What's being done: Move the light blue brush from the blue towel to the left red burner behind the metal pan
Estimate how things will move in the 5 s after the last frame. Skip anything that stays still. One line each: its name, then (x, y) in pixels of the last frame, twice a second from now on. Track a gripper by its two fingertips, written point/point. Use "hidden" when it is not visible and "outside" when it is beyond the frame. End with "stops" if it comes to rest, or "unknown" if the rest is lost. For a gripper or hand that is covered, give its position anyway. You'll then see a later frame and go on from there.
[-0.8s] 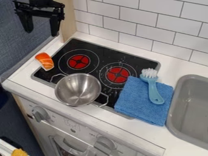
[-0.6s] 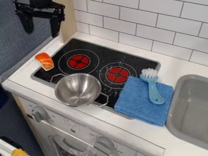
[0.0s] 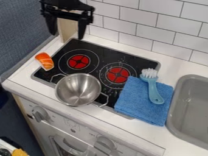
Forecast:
light blue brush: (153, 86) (153, 86) (153, 86) (153, 86) (153, 86) (154, 86) (154, 85) (153, 82) (148, 67) (131, 51) (112, 47)
black robot gripper: (53, 34)/(80, 39) (89, 47)/(118, 51) (120, 63)/(148, 64) (130, 68)/(157, 71) (138, 77)/(164, 79) (139, 81)/(164, 84) (140, 84)/(159, 86) (140, 81)/(159, 84) (134, 66)/(154, 68) (117, 52)/(137, 53) (100, 46)/(118, 51)

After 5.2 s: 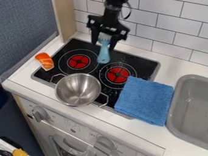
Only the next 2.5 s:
light blue brush: (104, 47) (91, 51) (86, 54) (85, 55) stops
black robot gripper: (94, 44)/(110, 50) (82, 48)/(98, 54) (77, 52)/(93, 58) (75, 51)/(93, 58) (76, 46)/(96, 54) (83, 36)/(105, 43)

